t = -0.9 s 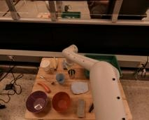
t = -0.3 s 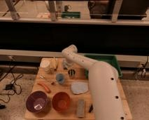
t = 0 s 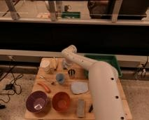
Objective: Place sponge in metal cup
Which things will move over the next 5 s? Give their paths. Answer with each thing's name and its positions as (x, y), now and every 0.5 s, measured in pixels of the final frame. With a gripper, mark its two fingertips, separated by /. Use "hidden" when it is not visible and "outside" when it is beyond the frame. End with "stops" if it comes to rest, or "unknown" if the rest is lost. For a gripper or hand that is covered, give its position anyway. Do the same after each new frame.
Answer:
blue sponge: (65, 64) (64, 64) (64, 63) (64, 60) (65, 59) (66, 58) (67, 59) (69, 61) (72, 64) (71, 68) (70, 72)
robot's right gripper: (69, 68)/(69, 68) (68, 68)/(69, 68) (68, 67)/(68, 67) (68, 64)/(69, 64) (70, 62)/(70, 61) (71, 62)/(71, 61) (72, 63)/(72, 62) (74, 65)/(74, 64) (77, 68)/(77, 67) (77, 73)/(78, 72) (75, 76)/(76, 75)

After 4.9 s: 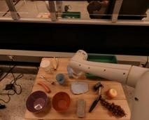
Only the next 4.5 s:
robot's right gripper: (76, 76)/(76, 75) (74, 77)/(75, 76) (74, 74)/(74, 73) (75, 74)/(76, 73) (76, 75)/(77, 74) (76, 75)/(77, 74) (75, 77)/(77, 73) (72, 81)/(77, 69) stops

